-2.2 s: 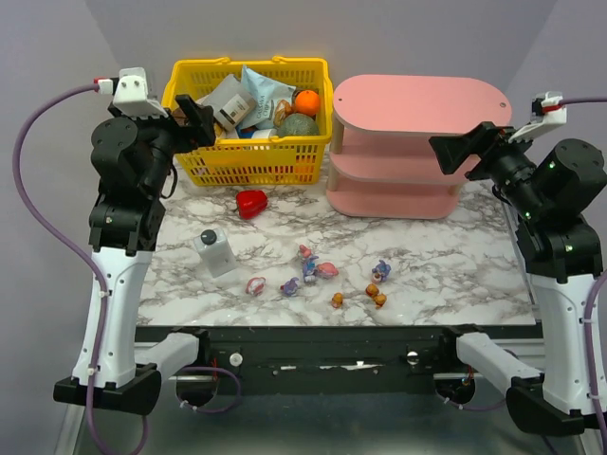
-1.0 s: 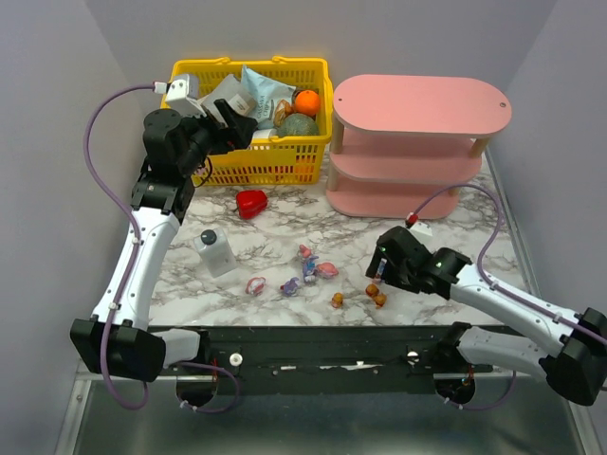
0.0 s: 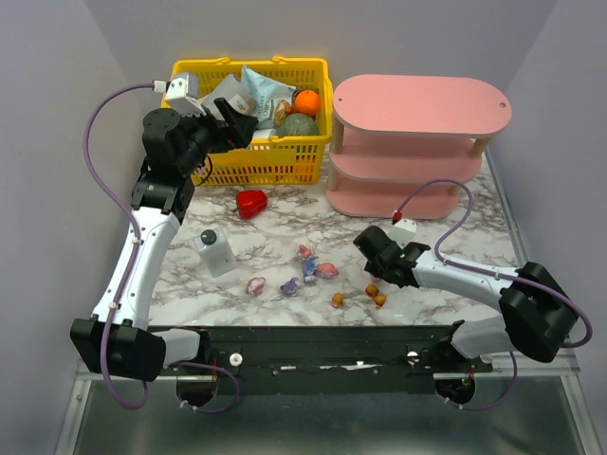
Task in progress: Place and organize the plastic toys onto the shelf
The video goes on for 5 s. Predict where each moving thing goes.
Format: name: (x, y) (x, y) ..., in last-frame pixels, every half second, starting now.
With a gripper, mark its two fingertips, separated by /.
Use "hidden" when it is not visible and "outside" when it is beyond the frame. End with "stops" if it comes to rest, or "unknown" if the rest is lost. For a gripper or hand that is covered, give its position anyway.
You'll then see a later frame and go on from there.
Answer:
purple bunny toy with cake: hidden (376, 250) hidden hidden (473, 119) (469, 121) (470, 121) (470, 121) (472, 120) (474, 119) hidden
robot's left gripper: (225, 121)/(254, 117) (223, 125)/(253, 121) (219, 127)/(250, 123) (223, 128)/(253, 123) (226, 132)/(256, 128) (226, 132)/(256, 128) (228, 134)/(257, 129) stops
robot's right gripper: (373, 264)/(386, 268) (373, 250)/(385, 254) (397, 177)/(411, 180) (420, 162)/(436, 163) (451, 142)/(467, 145) (459, 111)/(474, 113) (466, 115)/(481, 118) (462, 108)/(478, 110) (453, 111)/(480, 114) (447, 123)/(478, 121) (459, 120)/(478, 119)

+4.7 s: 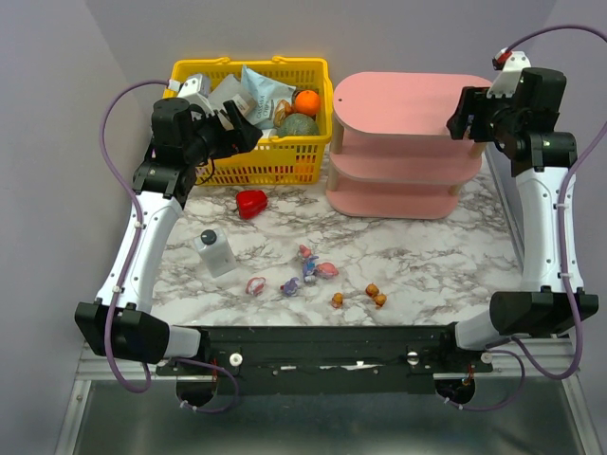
purple bunny toy with cake: (474, 119) hidden hidden (481, 111) stops
robot's left gripper: (231, 136)/(259, 131) (231, 136)/(259, 131) (231, 136)/(259, 131) (230, 136)/(259, 131) (230, 134)/(259, 130) (234, 141)/(262, 135) (235, 148)/(262, 142) stops
robot's right gripper: (449, 123)/(477, 121) (464, 117)/(482, 118) (462, 110)/(488, 111) (459, 109)/(496, 111) (468, 136)/(508, 142) (379, 224)/(404, 217) (309, 281)/(328, 268) (298, 282)/(316, 272) (302, 281)/(319, 273) (298, 281)/(318, 270) (300, 276)/(312, 269)

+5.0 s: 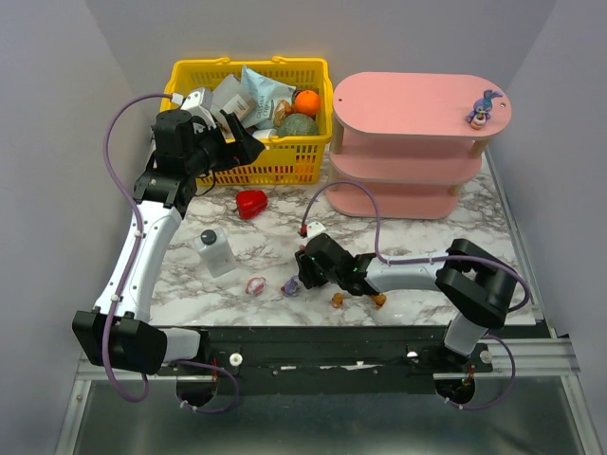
robot's right gripper: (300, 276)/(312, 269) (309, 258)/(322, 251) (364, 162)/(381, 161) (410, 120)/(429, 123) (412, 118)/(430, 121) (412, 114)/(430, 117) (409, 114)/(434, 118) (407, 108)/(442, 112) (412, 118)/(448, 121) (366, 198)/(389, 181) (311, 280)/(325, 257)

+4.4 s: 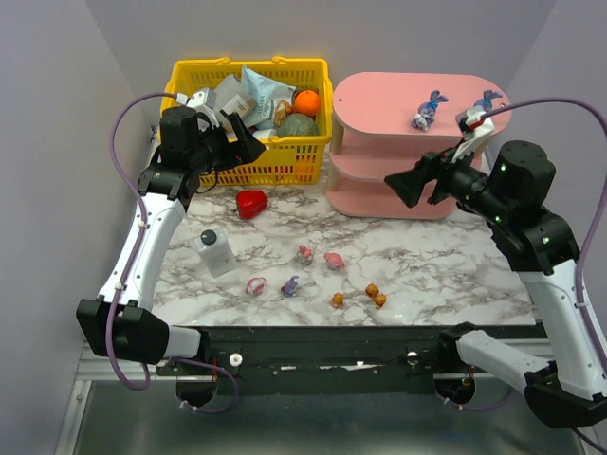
robot's right gripper: (386, 177)/(412, 164) (316, 269)/(331, 246) (300, 295)/(313, 274) (285, 303)/(299, 283) (281, 297)/(294, 280) (282, 290)/(290, 281) (284, 257)/(295, 248) (323, 184)/(338, 179) (362, 121)/(379, 120) (368, 119)/(384, 118) (366, 116)/(382, 115)

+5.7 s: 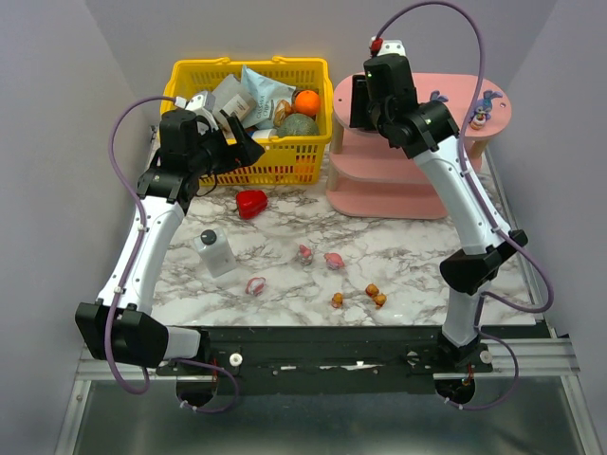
robot's left gripper: (234, 155)/(262, 148) (234, 156)/(262, 148) (234, 154)/(262, 147) (259, 197)/(286, 200) (248, 238)/(275, 244) (243, 245)/(270, 250) stops
robot's right gripper: (356, 113)/(378, 112) (350, 113)/(383, 111) (372, 107)/(408, 105) (386, 213)/(415, 208) (358, 265)/(383, 261) (361, 284)/(385, 284) (372, 296)/(397, 300) (375, 304)/(399, 308) (380, 302)/(396, 307) (382, 295)/(398, 301) (386, 292)/(394, 294)

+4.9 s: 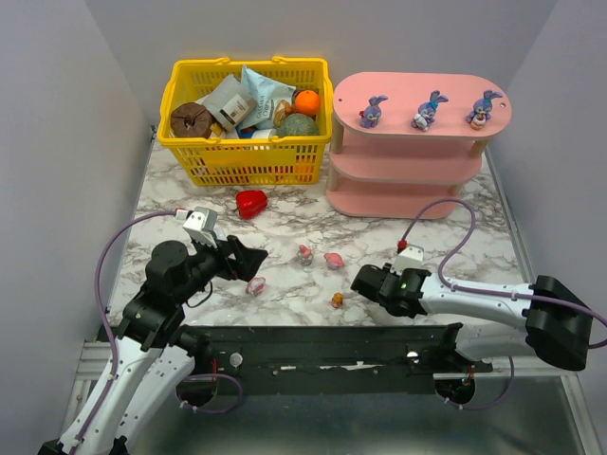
robot's right gripper: (384, 292)/(394, 295) (386, 275)/(394, 277) (384, 255)/(391, 256) (377, 257)/(385, 258) (367, 254)/(389, 256) (371, 260)/(395, 264) (377, 265)/(398, 272) (386, 265)/(405, 273) (384, 254)/(403, 262) (374, 254)/(393, 261) (375, 255)/(389, 260)

